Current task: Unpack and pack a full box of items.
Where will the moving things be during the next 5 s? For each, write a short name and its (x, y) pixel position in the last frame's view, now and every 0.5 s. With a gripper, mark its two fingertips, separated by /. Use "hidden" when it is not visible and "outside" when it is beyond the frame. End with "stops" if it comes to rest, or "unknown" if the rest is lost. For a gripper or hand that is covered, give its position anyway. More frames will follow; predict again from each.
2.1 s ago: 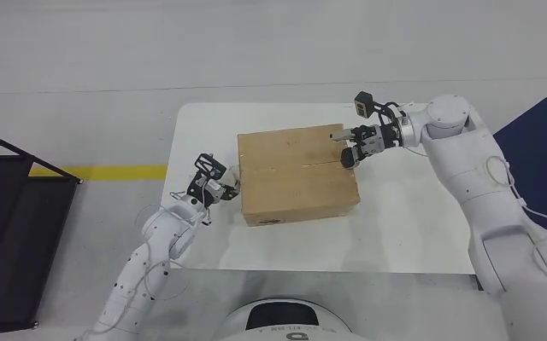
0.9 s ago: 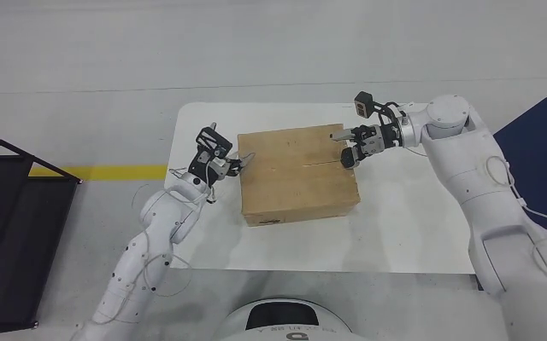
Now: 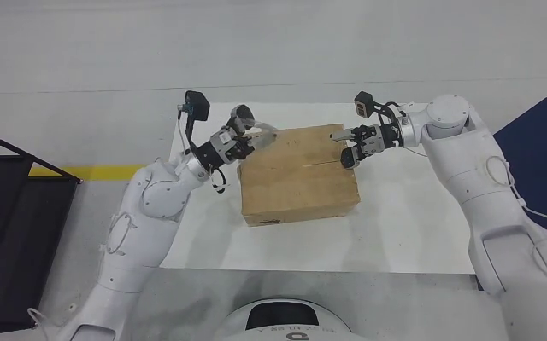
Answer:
clear tape strip: (262, 136) (275, 142) (285, 159) (285, 160) (286, 161) (288, 162) stops
robot's left gripper: (249, 111)/(274, 138) (244, 93)/(272, 118) (216, 108)/(252, 128) (193, 159)/(230, 172) (207, 146)/(246, 162) (219, 147)/(258, 165) stops
robot's right gripper: (331, 135)/(343, 162) (331, 135)/(343, 162) (331, 135)/(343, 162) (331, 135)/(343, 162) (331, 135)/(343, 162) (331, 135)/(343, 162) (331, 135)/(342, 161) (325, 114)/(342, 137) (292, 163)/(328, 152) (282, 179)/(324, 153) (287, 152)/(336, 139)

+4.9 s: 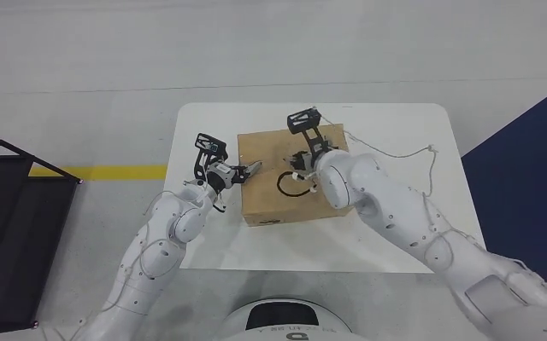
robot's right gripper: (282, 159)/(329, 142) (328, 136)/(378, 141) (354, 133)/(389, 154) (343, 143)/(372, 159) (354, 145)/(355, 146) (358, 154)/(359, 154) (360, 151)/(361, 151) (367, 135)/(386, 154) (370, 118)/(383, 142) (271, 146)/(304, 156) (242, 153)/(274, 163)

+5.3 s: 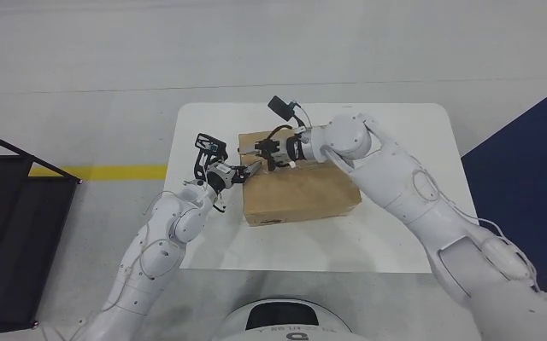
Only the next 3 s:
robot's left gripper: (222, 147)/(262, 165) (222, 147)/(262, 165) (222, 147)/(262, 165) (222, 147)/(262, 165) (222, 147)/(262, 165) (222, 147)/(262, 165) (182, 136)/(225, 140)
robot's right gripper: (237, 149)/(269, 161) (252, 141)/(284, 157) (281, 142)/(310, 163) (316, 127)/(340, 155) (308, 126)/(335, 150) (346, 116)/(367, 147) (406, 90)/(406, 127)

